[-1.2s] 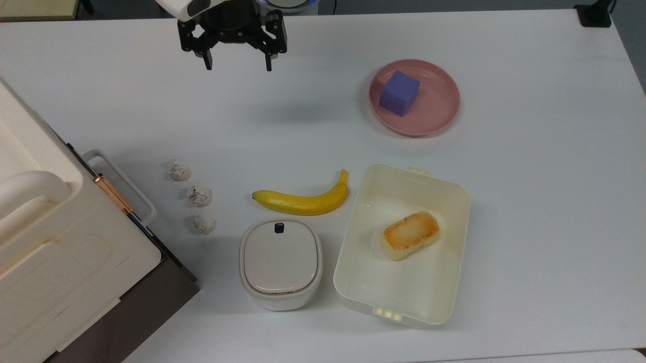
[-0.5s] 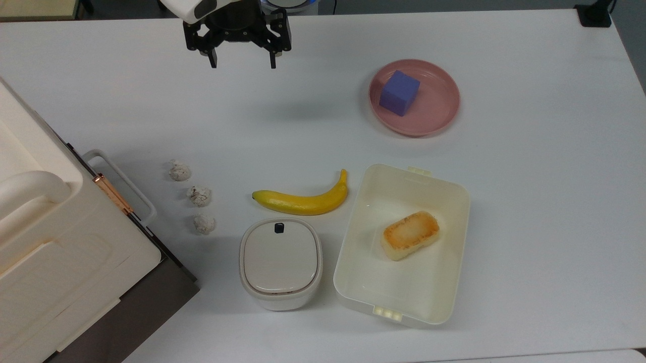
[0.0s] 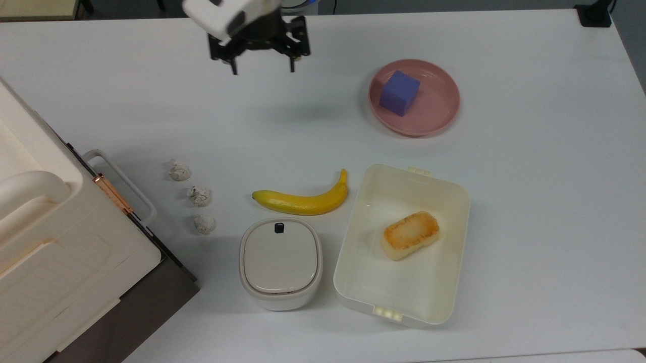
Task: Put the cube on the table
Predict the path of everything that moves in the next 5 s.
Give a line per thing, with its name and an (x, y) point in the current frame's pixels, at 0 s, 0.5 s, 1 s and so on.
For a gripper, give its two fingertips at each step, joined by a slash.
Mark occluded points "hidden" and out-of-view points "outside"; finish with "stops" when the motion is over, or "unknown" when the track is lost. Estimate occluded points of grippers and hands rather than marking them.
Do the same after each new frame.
purple cube: (400, 93) (400, 93) (400, 93) (400, 93) (399, 97) (393, 104) (383, 122) (375, 136) (370, 143) (375, 145) (396, 132)
pink plate: (414, 98) (414, 98) (414, 98) (415, 98) (414, 99) (408, 106) (395, 120) (384, 130) (379, 136) (378, 137) (393, 125)
gripper: (237, 70)/(289, 68) (305, 81)/(349, 67) (360, 91)/(392, 70) (391, 89)/(417, 66) (386, 101)/(406, 82) (391, 97)/(395, 94) (385, 105)/(399, 94) (370, 126)/(395, 106) (348, 143)/(377, 125) (356, 148)/(391, 138) (381, 138)/(402, 130)

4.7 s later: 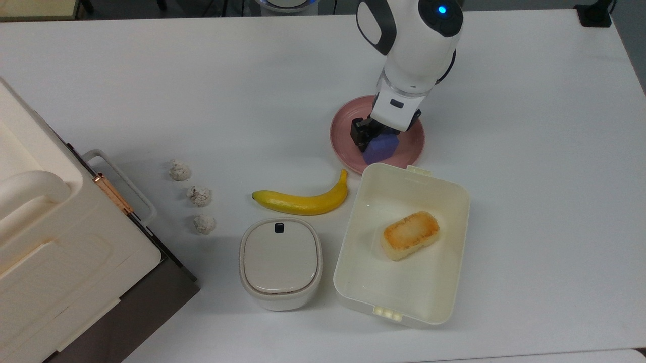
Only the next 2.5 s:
purple cube: (380, 144) (407, 124) (396, 119) (329, 127) (311, 130) (299, 132)
pink plate: (378, 137) (403, 118) stops
gripper: (363, 148)/(387, 141) (391, 129)/(411, 122) (380, 121)/(402, 115) (300, 133)/(325, 130) (267, 136)/(310, 133) (238, 100)/(288, 105)

